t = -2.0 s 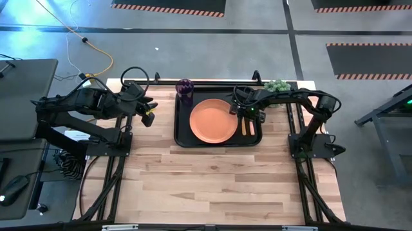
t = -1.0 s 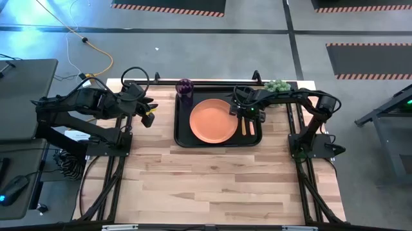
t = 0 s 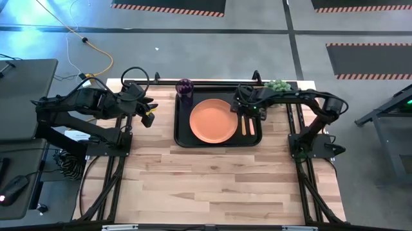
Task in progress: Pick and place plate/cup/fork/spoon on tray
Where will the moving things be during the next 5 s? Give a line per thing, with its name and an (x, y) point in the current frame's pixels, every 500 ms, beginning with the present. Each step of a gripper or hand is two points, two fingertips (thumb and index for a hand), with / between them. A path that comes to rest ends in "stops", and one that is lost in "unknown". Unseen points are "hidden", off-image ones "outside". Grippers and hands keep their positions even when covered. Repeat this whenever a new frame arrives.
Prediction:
robot's left gripper: (154, 100)/(157, 104) (153, 100)/(157, 104) (152, 104)/(154, 108) (157, 122)/(157, 128) (153, 128)/(151, 133) (160, 139)/(158, 144) stops
robot's right gripper: (240, 116)/(245, 118) (236, 107)/(240, 108) (218, 110)/(220, 107) (219, 118)/(218, 113) (223, 118)/(221, 114) (227, 117)/(224, 112) (237, 120)/(233, 115) (261, 123)/(256, 115) (284, 124)/(280, 116) (286, 134)/(283, 126) (274, 136)/(272, 129)

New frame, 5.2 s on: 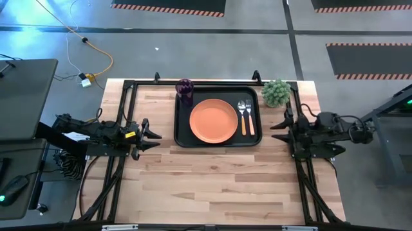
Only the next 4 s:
human hand: outside outside outside outside outside outside (1, 198)/(8, 194) (3, 189)/(16, 178) (2, 191)/(13, 182)
robot's right gripper: (272, 136)/(270, 129) (260, 141)/(259, 136) stops

